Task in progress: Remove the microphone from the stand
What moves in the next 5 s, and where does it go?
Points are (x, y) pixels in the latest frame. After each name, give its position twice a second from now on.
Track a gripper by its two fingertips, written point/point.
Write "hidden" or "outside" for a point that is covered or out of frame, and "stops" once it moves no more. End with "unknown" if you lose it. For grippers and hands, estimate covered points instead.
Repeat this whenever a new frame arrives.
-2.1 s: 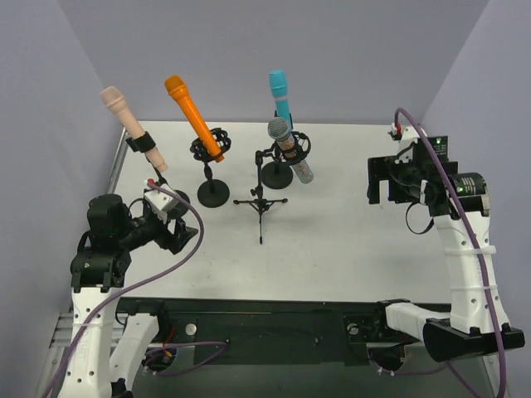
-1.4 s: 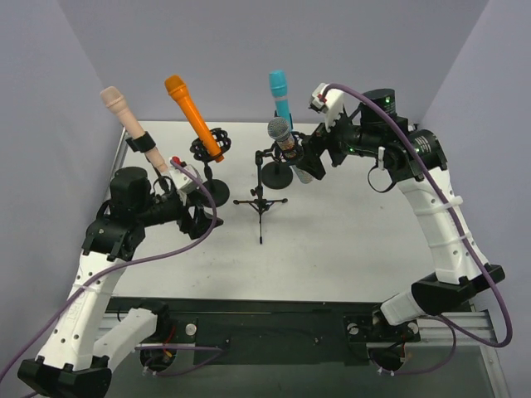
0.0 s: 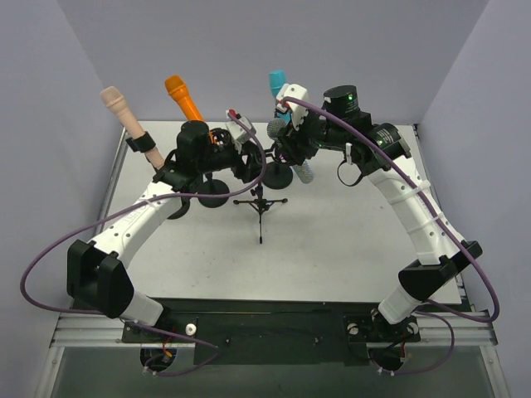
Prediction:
glittery silver microphone: (290, 150) (290, 157) (288, 177) (281, 186) (275, 192) (276, 197) (274, 197) (266, 191) (273, 193) (280, 195) (280, 193)
black tripod microphone stand: (270, 182) (268, 189) (263, 212) (258, 220) (256, 223) (256, 226) (256, 225) (256, 220) (259, 221) stops
robot's left gripper: (261, 149)/(272, 167) (266, 156)/(272, 166) (263, 177)/(268, 187) (254, 179)/(265, 196) (254, 185)/(264, 204) (249, 185)/(264, 209) (253, 190)/(262, 209) (255, 195)/(260, 209) (242, 186)/(255, 215) (244, 178)/(258, 208) (254, 169)/(266, 199)
robot's right gripper: (278, 150)/(286, 137) (279, 152)/(287, 138) (289, 178)/(303, 151) (265, 194)/(275, 167) (263, 195)/(272, 168) (254, 196)/(261, 175) (252, 196)/(256, 180) (240, 190)/(244, 173) (249, 197)/(253, 180) (253, 196)/(260, 172) (270, 192)/(280, 161)

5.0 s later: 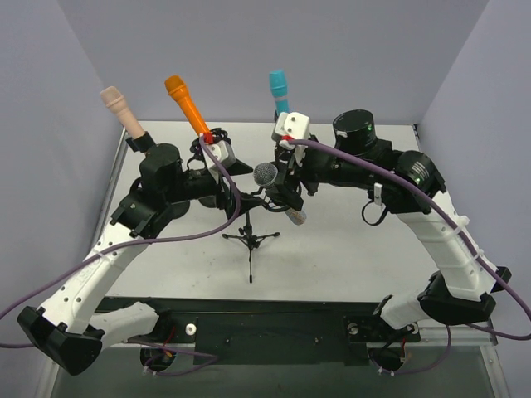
glittery silver microphone: (280, 193) (280, 193) (280, 192) (276, 186) (263, 167) (247, 154) (240, 150) (237, 151) (234, 152) (311, 158) (399, 178)
robot's left gripper: (253, 170)/(264, 200) (265, 158)/(275, 189) (272, 166)/(276, 184) (268, 157)/(274, 177) (253, 138)/(261, 157) (236, 115)/(245, 138) (211, 109)/(222, 134) (216, 115)/(226, 137) (217, 116)/(227, 138) (182, 74)/(209, 100) (178, 125)/(204, 145)
robot's right gripper: (267, 192)/(277, 161) (283, 198)/(293, 170) (277, 203)/(283, 180) (276, 198)/(282, 178) (276, 195)/(282, 176) (277, 196)/(283, 176) (284, 192)/(294, 166) (254, 176)/(264, 146) (229, 170)/(234, 154) (259, 124)/(267, 114) (389, 182)/(399, 181)

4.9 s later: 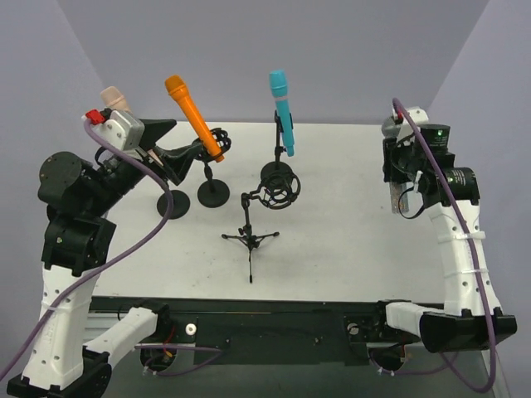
glittery silver microphone: (395, 165) (396, 195) (393, 214) (389, 233) stops
robot's left gripper: (176, 120)/(203, 142) (185, 147)/(208, 165) (186, 152)/(209, 170) (189, 154)/(210, 173) (204, 202)/(214, 223) (226, 225)/(233, 244) (221, 222)/(230, 240) (230, 225)/(237, 239) (240, 225)/(245, 234) stops
robot's right gripper: (386, 169)/(397, 168) (382, 229)/(391, 230) (383, 236)/(391, 236) (374, 234)/(400, 238) (362, 164)/(390, 154) (314, 204)/(328, 173) (301, 206)/(311, 172) (293, 208)/(301, 174) (292, 209)/(301, 175) (291, 208)/(300, 173) (291, 213)/(299, 178)

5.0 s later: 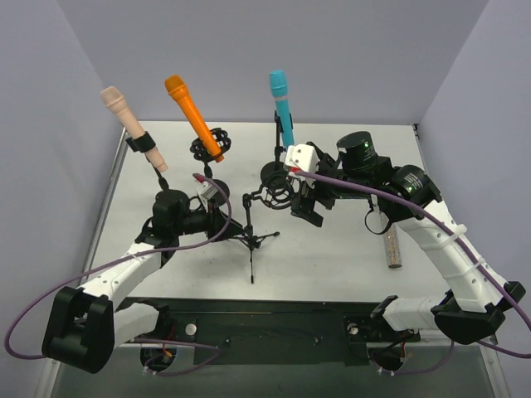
black tripod microphone stand: (261, 222) (262, 223) (262, 223) (262, 223) (262, 223) (262, 223) (262, 223) (262, 223) (277, 224) (292, 225) (304, 226)
robot's left gripper: (242, 227)/(245, 231) (233, 222)/(242, 233) (236, 223)/(245, 238) (228, 218)/(238, 234) (214, 219)/(226, 235) (209, 219)/(221, 233) (213, 222)/(224, 236) (215, 222)/(225, 236) (219, 224)/(227, 238) (244, 231)/(249, 251) (259, 225)/(265, 243)
robot's right gripper: (291, 213)/(299, 178) (291, 216)/(298, 181) (290, 212)/(296, 173) (266, 209)/(269, 166) (231, 234)/(230, 200) (251, 218)/(253, 186) (247, 218)/(248, 189) (242, 223)/(242, 194) (247, 216)/(247, 200) (262, 212)/(264, 203) (286, 214)/(288, 204)

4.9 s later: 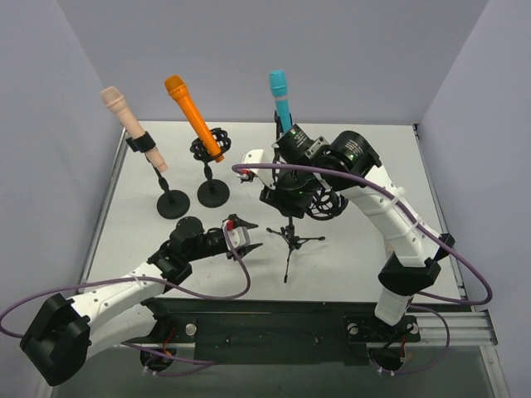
black tripod microphone stand: (304, 226) (304, 226) (305, 227) (305, 227) (306, 228) (307, 228) (313, 234) stops
robot's left gripper: (257, 226)/(263, 244) (270, 227)/(275, 246) (276, 220)/(281, 238) (280, 223)/(283, 238) (283, 224)/(285, 233) (285, 224)/(287, 231) (288, 233)/(290, 235) (287, 235)/(289, 236) (286, 235)/(289, 233) (273, 228)/(282, 244) (270, 220)/(276, 241)
robot's right gripper: (284, 214)/(286, 204) (287, 208)/(292, 200) (287, 211)/(291, 202) (287, 211)/(291, 203) (287, 212)/(291, 203) (288, 213)/(292, 204) (295, 220)/(297, 211) (294, 221)/(297, 212) (294, 221)/(296, 212) (292, 220)/(294, 211) (290, 222)/(292, 213)

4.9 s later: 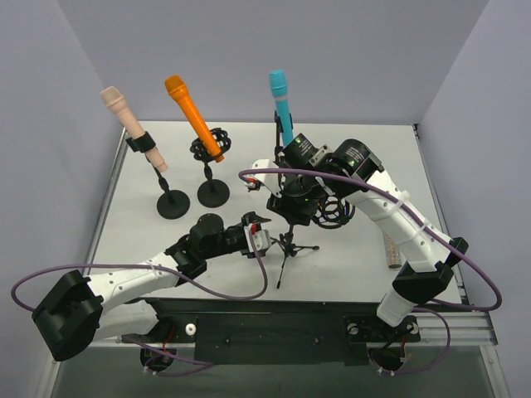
robot's left gripper: (270, 220)/(276, 242) (278, 228)/(281, 246) (280, 233)/(282, 244) (283, 233)/(285, 241) (279, 229)/(282, 231) (278, 232)/(284, 236) (270, 224)/(276, 250) (276, 219)/(281, 238) (279, 226)/(282, 236) (283, 224)/(283, 224) (275, 224)/(282, 238)

